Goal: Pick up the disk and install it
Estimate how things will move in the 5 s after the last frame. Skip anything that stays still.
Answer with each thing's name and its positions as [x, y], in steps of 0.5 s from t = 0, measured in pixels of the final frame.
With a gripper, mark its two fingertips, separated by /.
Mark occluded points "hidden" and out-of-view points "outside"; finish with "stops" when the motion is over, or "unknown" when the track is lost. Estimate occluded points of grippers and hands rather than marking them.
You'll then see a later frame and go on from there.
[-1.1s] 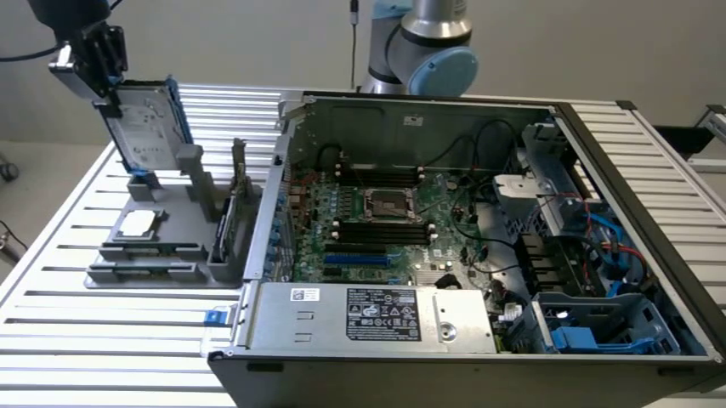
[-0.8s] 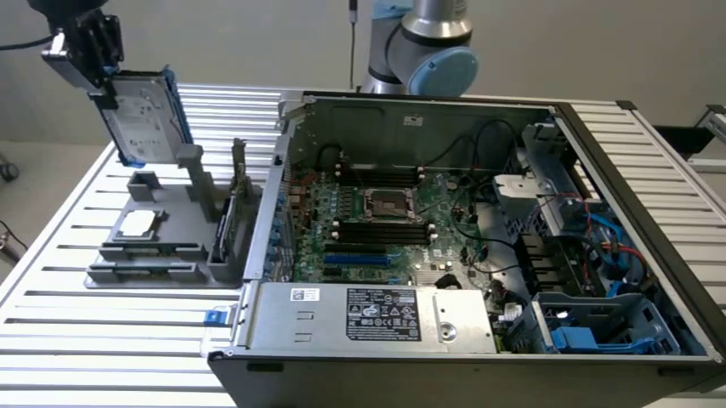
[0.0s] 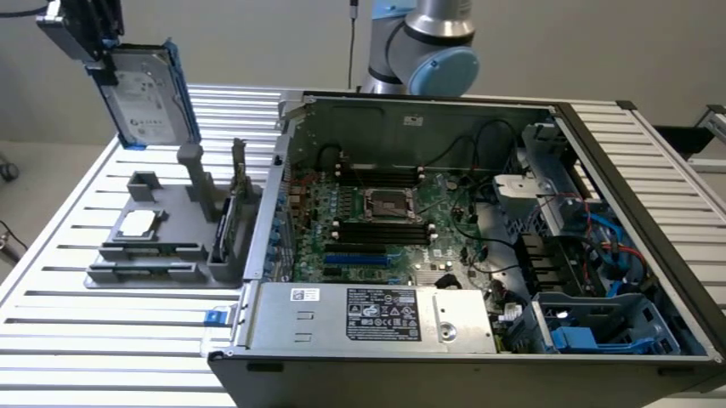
hard disk in blue caddy: [146, 97] [158, 84] [170, 71] [181, 58] [193, 45] [207, 36] [222, 32] [239, 32] [260, 30] [278, 25] [297, 12]
gripper: [120, 82]/[114, 90] [130, 66]/[123, 75] [141, 50]/[134, 58] [152, 33]/[146, 41] [163, 17]/[157, 25] [177, 6]/[171, 13] [192, 1]/[187, 9] [212, 3]/[207, 10] [231, 1]/[227, 9] outside/[246, 2] outside

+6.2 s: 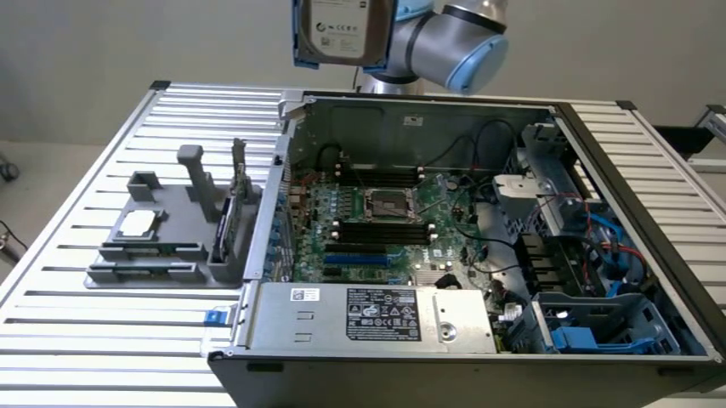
hard disk in blue caddy: [346, 5] [368, 10] [389, 15] [410, 21] [431, 27] [450, 33] [466, 37] [484, 40] [502, 43] [518, 48] [525, 53]
gripper: outside outside outside outside outside/[406, 1] outside/[425, 7] [436, 4]/[441, 13] [452, 8]/[458, 17] [471, 11]/[478, 21] [484, 17]/[492, 27] [490, 24]/[498, 35]

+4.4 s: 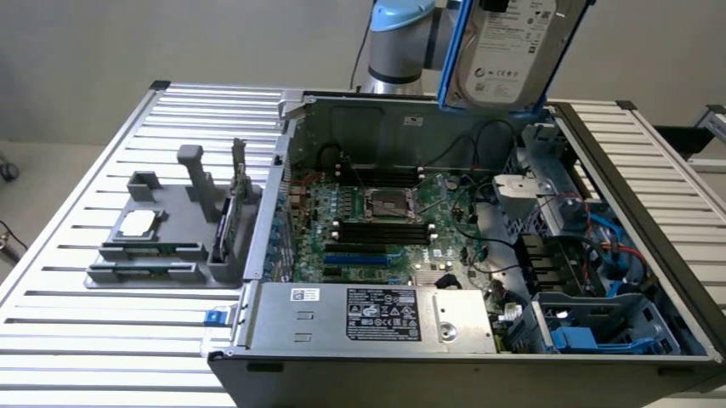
hard disk in blue caddy: [516, 46] [523, 52] [531, 59] [540, 66] [554, 74] [568, 81] [583, 89] [597, 97] [611, 106] [625, 119] [638, 133]
gripper: [483, 16]/[490, 26] [489, 22]/[497, 33] [495, 30]/[503, 41] [502, 38]/[510, 50] [511, 47]/[520, 60] [523, 55]/[533, 69] [536, 64]/[547, 78] [548, 73]/[561, 89] [559, 85]/[572, 101] [573, 95]/[587, 113] [586, 110]/[601, 129]

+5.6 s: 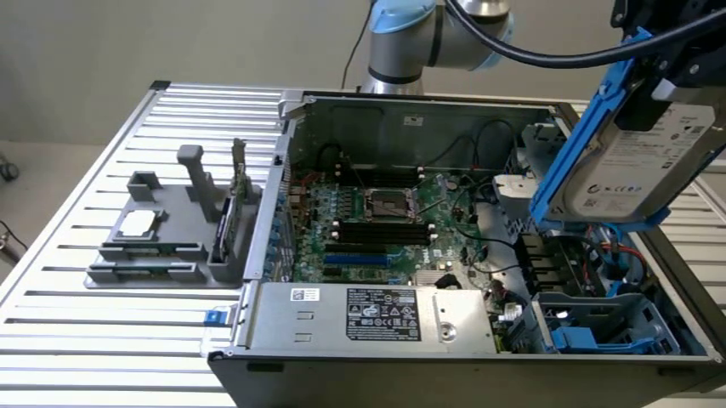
hard disk in blue caddy: [653, 151] [659, 167] [665, 184] [670, 200] [676, 217] [674, 226] [671, 233] [667, 241] [664, 246] [660, 250] [657, 254]
gripper: [603, 127]/[620, 147] [618, 143]/[635, 164] [630, 159]/[649, 182] [636, 178]/[655, 202] [636, 195]/[654, 220] [634, 204]/[652, 229] [632, 212]/[649, 237] [629, 220]/[644, 244] [626, 226]/[641, 250] [620, 232]/[635, 256] [618, 235]/[632, 260]

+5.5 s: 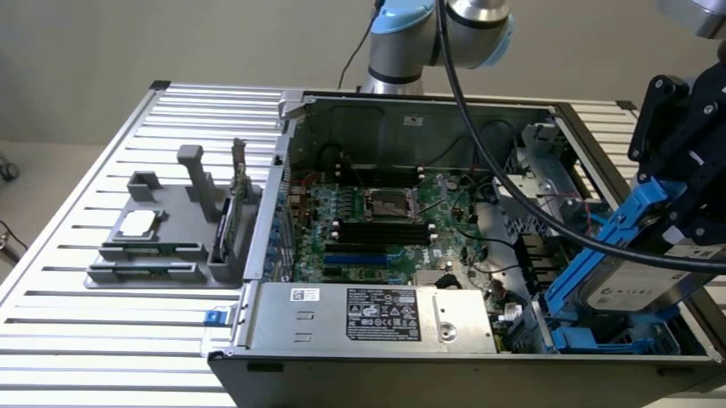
hard disk in blue caddy: [653, 258] [650, 261] [647, 263] [644, 266] [641, 268] [637, 271] [634, 273] [631, 276] [623, 285] [594, 324] [582, 339]
gripper: [617, 238]/[631, 262] [615, 241]/[628, 265] [611, 244]/[624, 268] [609, 246]/[622, 270] [607, 248]/[620, 272] [603, 251]/[616, 274] [600, 251]/[612, 275] [598, 253]/[610, 277] [596, 256]/[608, 279] [592, 255]/[608, 286] [590, 258]/[605, 289]

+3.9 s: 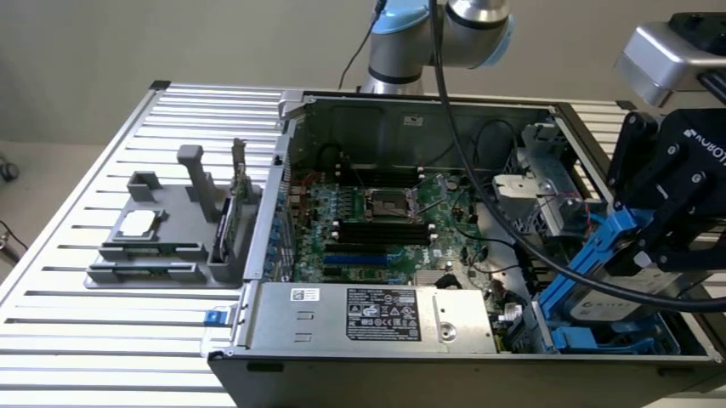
hard disk in blue caddy: [628, 278] [599, 316] [582, 339] stops
gripper: [597, 255]/[608, 279] [594, 256]/[607, 283] [591, 257]/[606, 288] [588, 261]/[603, 292] [585, 268]/[597, 294] [584, 282]/[588, 289] [581, 288]/[582, 292] [575, 291]/[577, 295] [571, 295]/[572, 298] [566, 299]/[568, 302] [565, 300]/[566, 304]

